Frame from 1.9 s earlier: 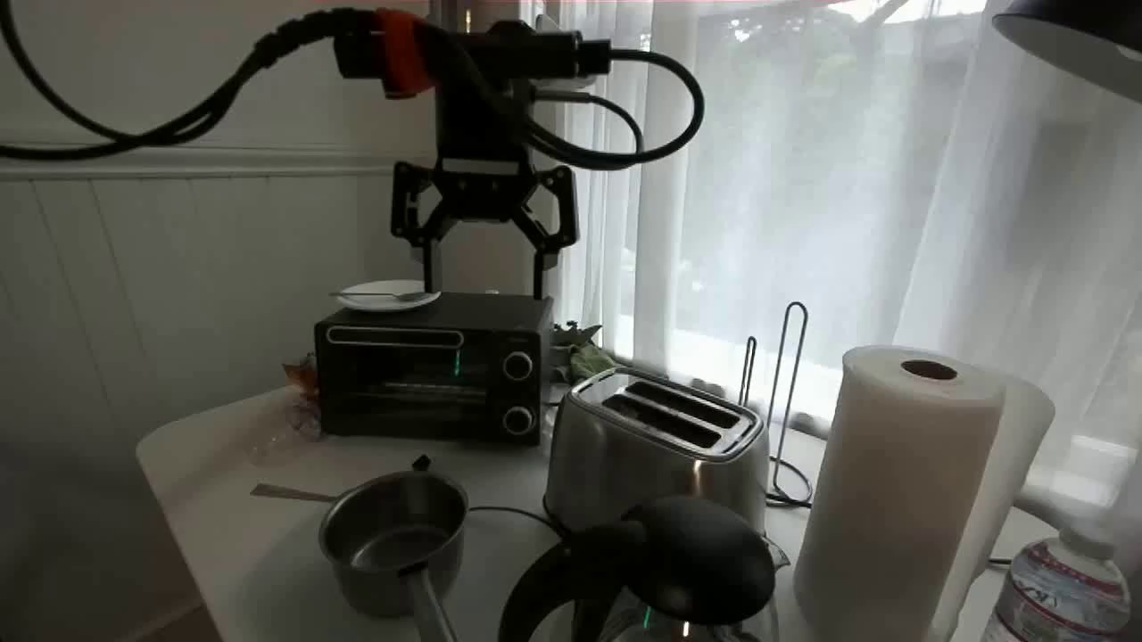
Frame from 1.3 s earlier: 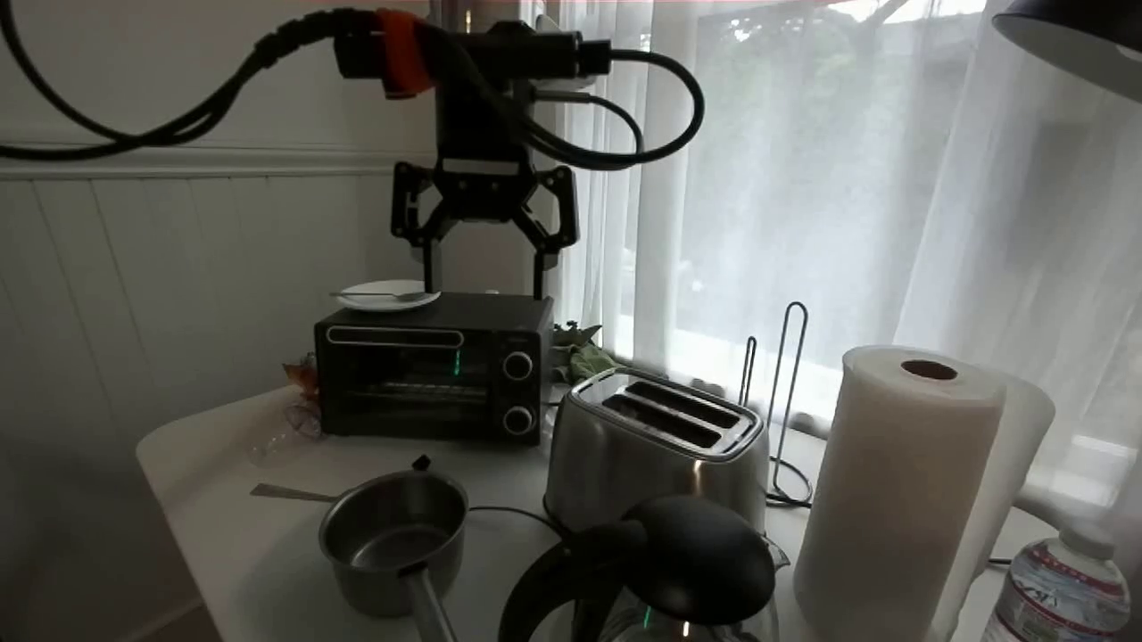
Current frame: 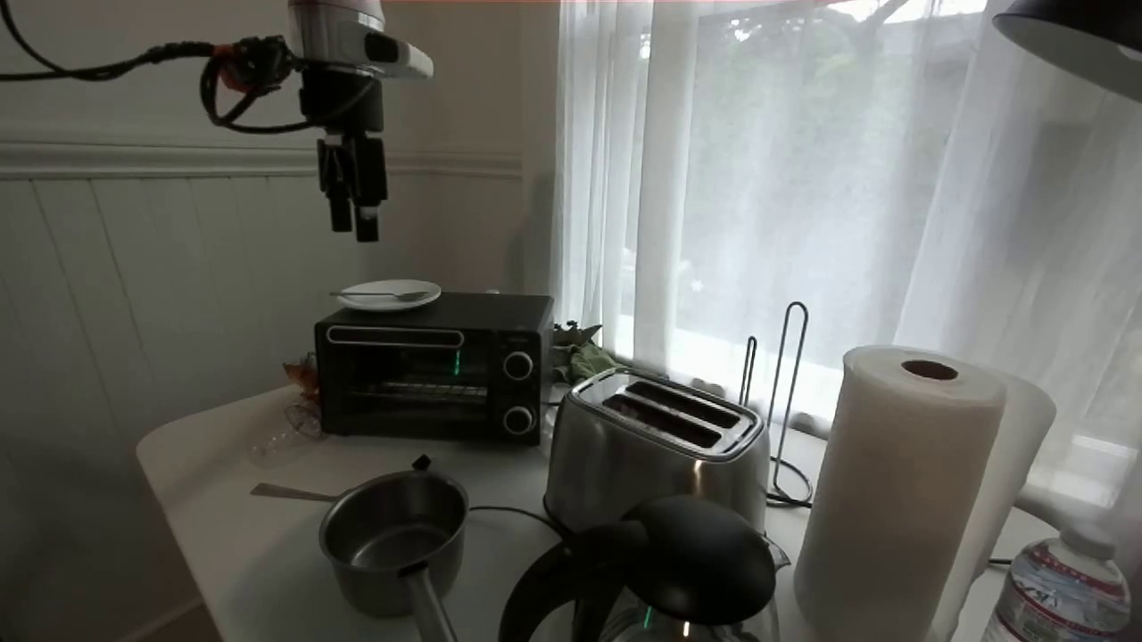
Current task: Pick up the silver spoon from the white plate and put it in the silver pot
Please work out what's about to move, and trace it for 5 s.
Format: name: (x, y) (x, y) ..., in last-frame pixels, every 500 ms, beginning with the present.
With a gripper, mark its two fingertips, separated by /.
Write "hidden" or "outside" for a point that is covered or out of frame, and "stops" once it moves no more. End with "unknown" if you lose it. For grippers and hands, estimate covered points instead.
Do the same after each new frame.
silver spoon: (380, 294) (380, 294) (380, 294) (380, 294) (380, 294) (380, 294) (380, 294) (380, 294) (381, 290) (383, 285) (375, 263)
gripper: (368, 241)/(346, 232) (338, 246)/(334, 231) (343, 250)/(339, 235) (343, 253)/(340, 239) (328, 269)/(330, 257) (361, 278)/(364, 268) (376, 288)/(379, 278) (387, 292)/(389, 286) (390, 296)/(393, 291) (392, 293)/(392, 292) (395, 267)/(396, 267)

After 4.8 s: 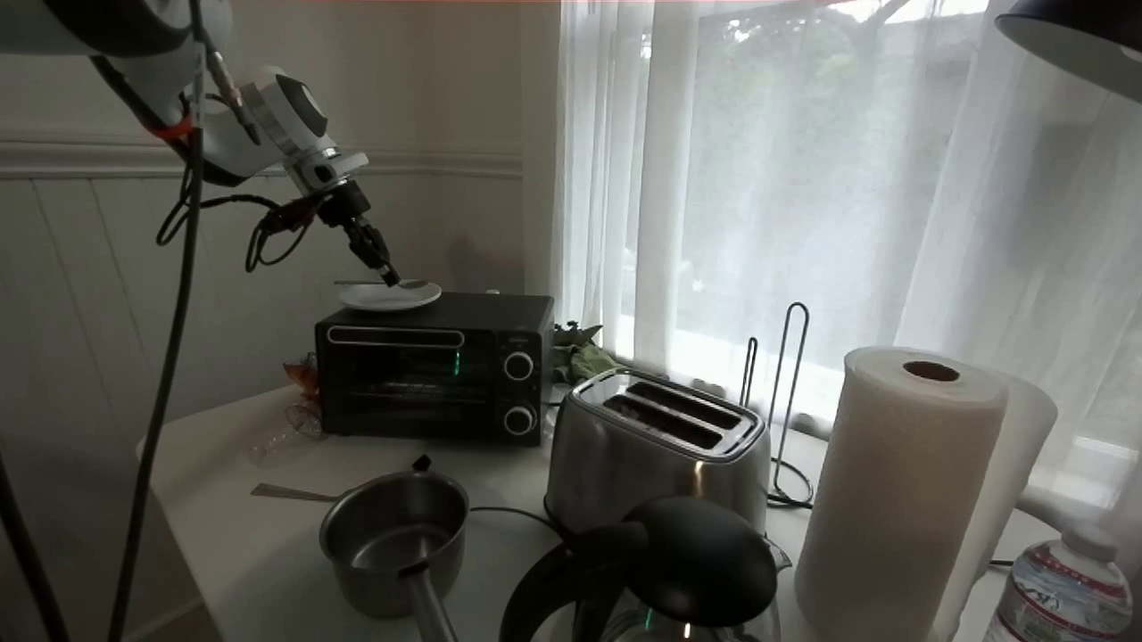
silver spoon: (384, 282) (362, 235) (342, 198) (342, 238) (329, 351) (283, 479) (283, 509) (305, 514) (327, 518) (360, 525) (374, 534)
gripper: (394, 283)/(394, 282) (385, 236)/(386, 236) (357, 194)/(357, 194) (365, 234)/(366, 234) (357, 346)/(358, 345) (299, 514)/(300, 511) (302, 511)/(304, 509) (311, 507)/(312, 504) (343, 523)/(344, 520) (377, 531)/(377, 528) (392, 542)/(392, 539)

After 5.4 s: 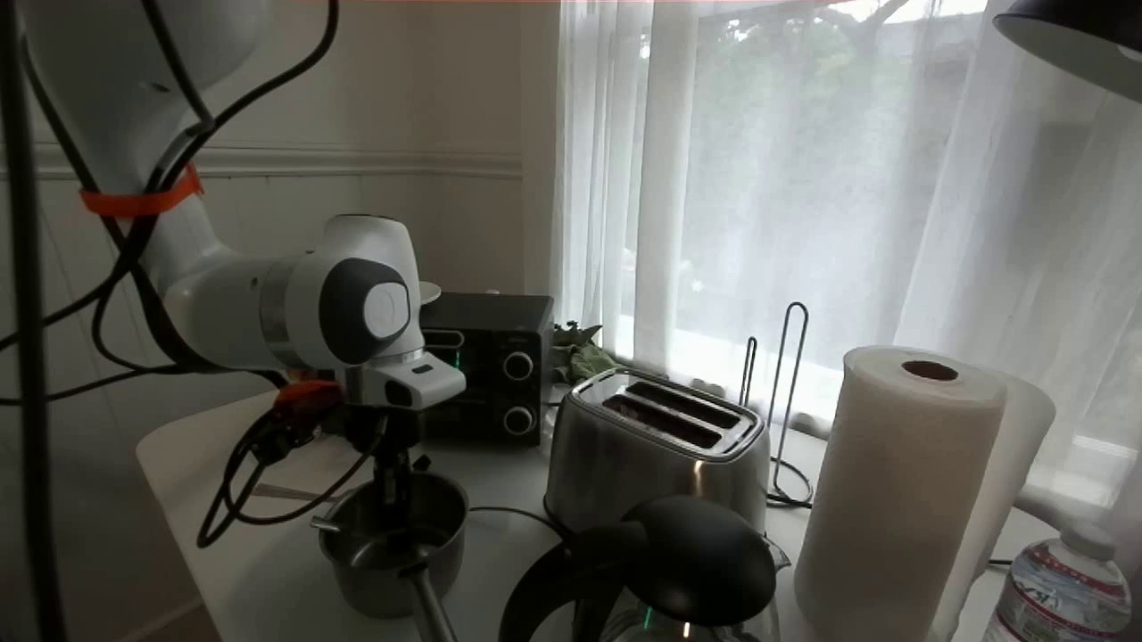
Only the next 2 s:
gripper: (399, 547)/(400, 544) (407, 556)/(408, 534) (397, 543)/(398, 502) (385, 483)/(377, 449) (299, 427)/(278, 403)

